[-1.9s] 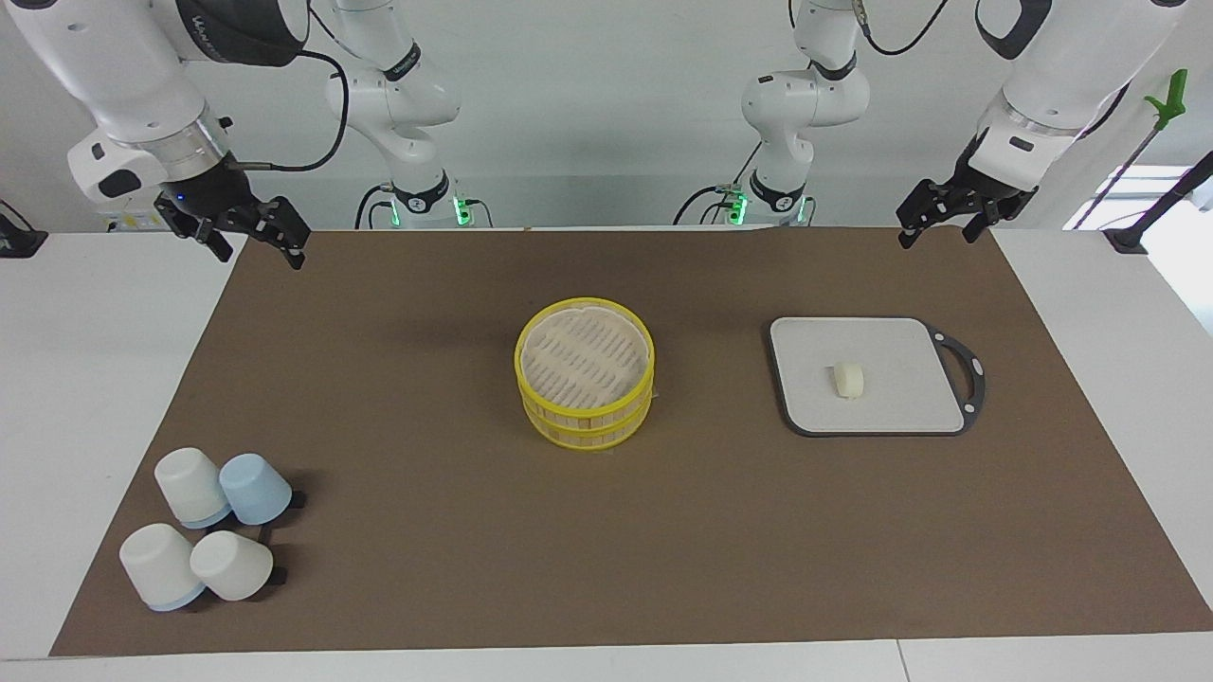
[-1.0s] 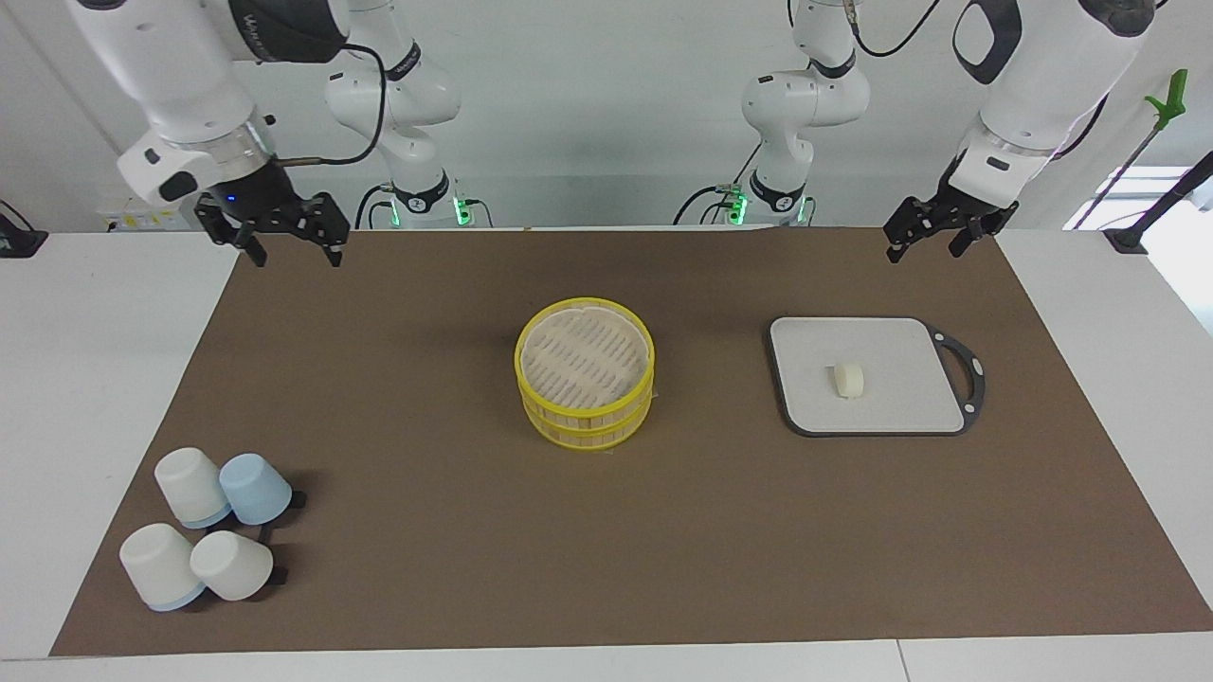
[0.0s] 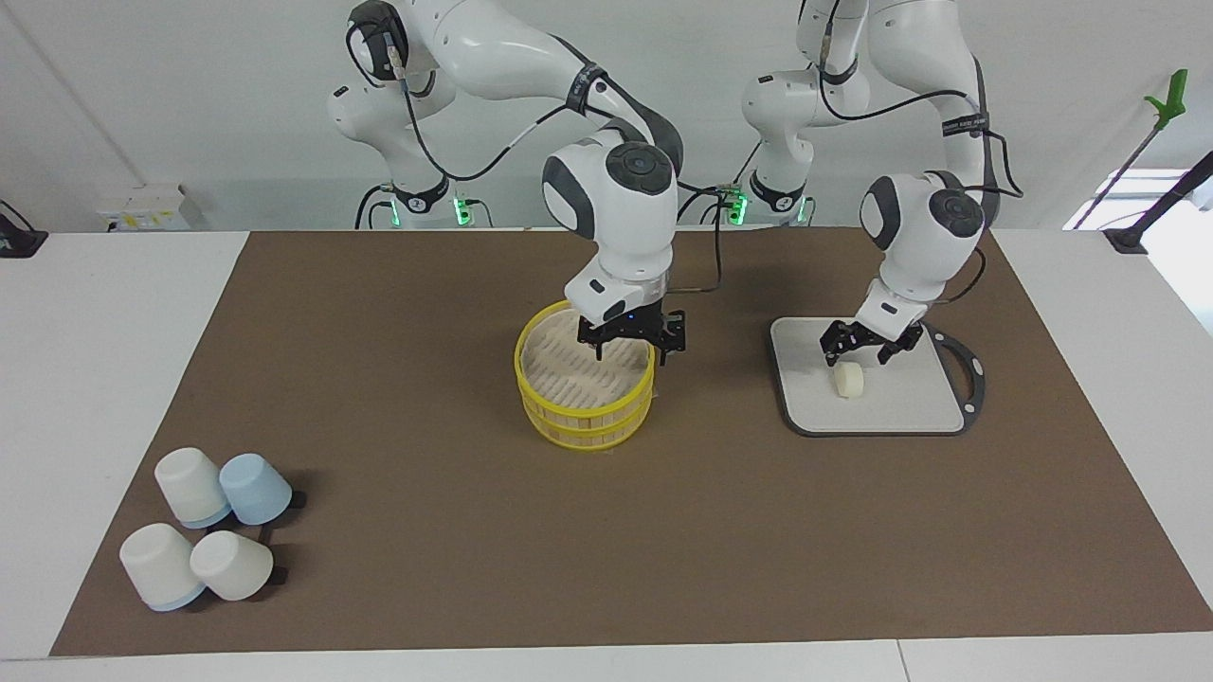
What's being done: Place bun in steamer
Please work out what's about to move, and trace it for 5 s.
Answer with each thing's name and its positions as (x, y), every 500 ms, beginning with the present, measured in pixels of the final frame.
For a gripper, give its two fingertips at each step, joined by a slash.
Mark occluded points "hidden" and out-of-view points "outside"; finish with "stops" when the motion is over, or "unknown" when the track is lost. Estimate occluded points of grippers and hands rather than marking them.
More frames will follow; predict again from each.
yellow-rimmed woven steamer lid: (586, 362) (586, 362) (586, 362) (570, 359) (496, 348) (395, 345) (254, 358) (223, 367) (256, 362) (369, 350) (533, 360)
small white bun: (849, 381) (849, 381) (851, 381) (857, 370) (830, 340) (773, 320) (659, 346) (608, 377) (606, 379) (606, 379) hidden
robot's left gripper: (831, 364)/(879, 362) (829, 375)/(867, 376) (835, 378)/(849, 379) (857, 364)/(871, 364) (869, 320)/(885, 319) (733, 316)/(749, 314) (610, 347)/(625, 345) (592, 379)/(610, 376) (582, 378)/(630, 367) (744, 345)/(797, 328) (869, 282)/(928, 271)
robot's right gripper: (602, 358)/(659, 363) (620, 348)/(674, 349) (624, 353)/(657, 354) (643, 356)/(653, 356) (627, 341)/(632, 341) (442, 337)/(448, 337) (300, 332)/(307, 331) (313, 334)/(319, 333) (325, 332)/(331, 331) (472, 335)/(478, 334) (624, 364)/(629, 364)

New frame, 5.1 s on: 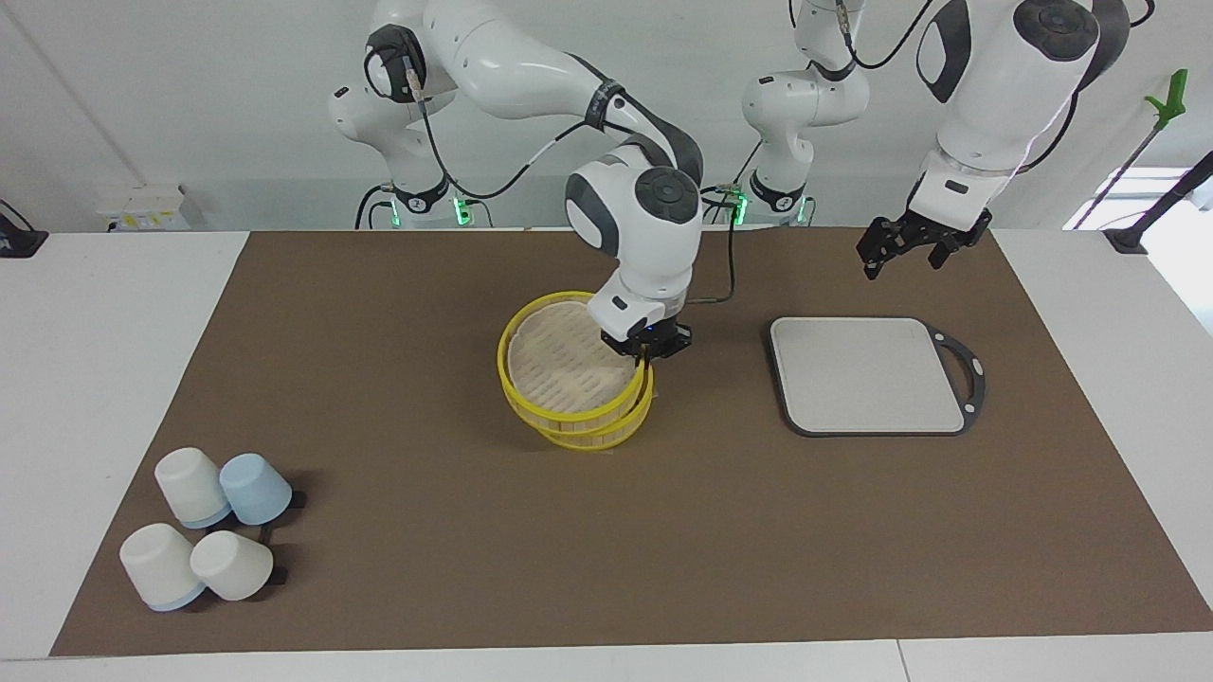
robot's right gripper: (640, 367)/(645, 368) (645, 372)/(651, 372) (648, 377)/(653, 377) (651, 379)/(656, 380) (652, 372)/(657, 372) (649, 370)/(655, 370) (648, 369)/(654, 369) (631, 363)/(665, 368) (528, 370)/(586, 387) (343, 328)/(406, 340) (329, 291)/(391, 295)

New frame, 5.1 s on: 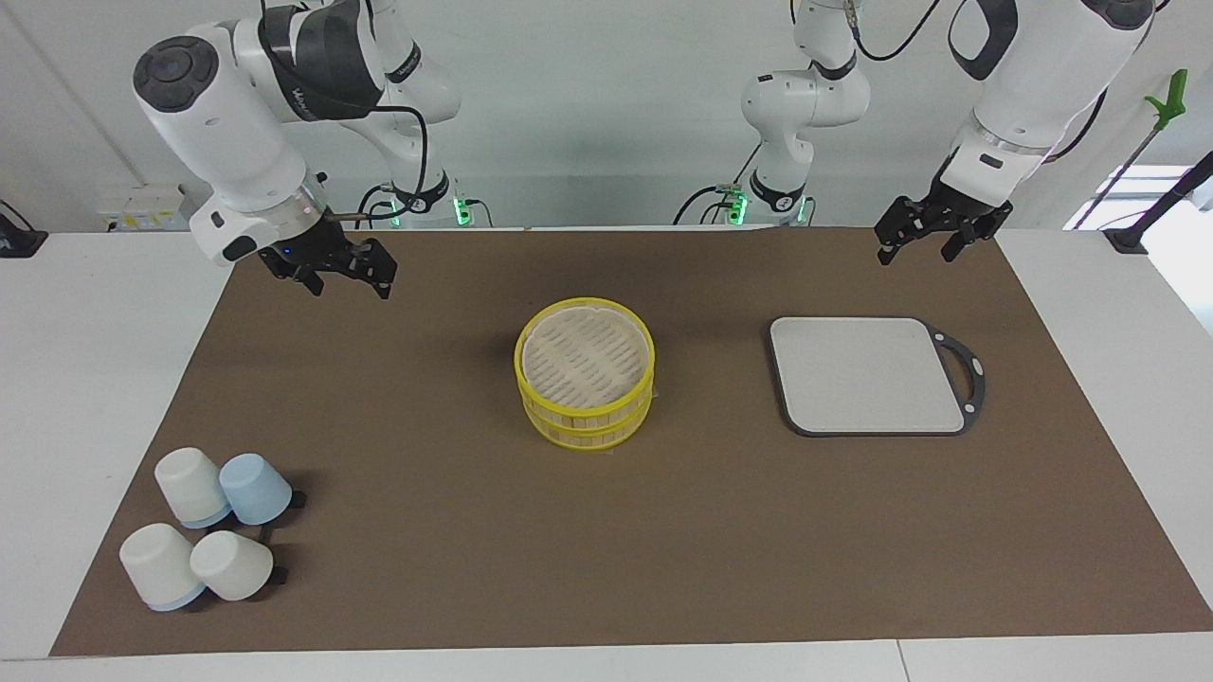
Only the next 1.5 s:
robot's right gripper: (320, 291)/(382, 294) (306, 278)/(367, 281) (289, 283)/(352, 287) (277, 283)/(341, 289)

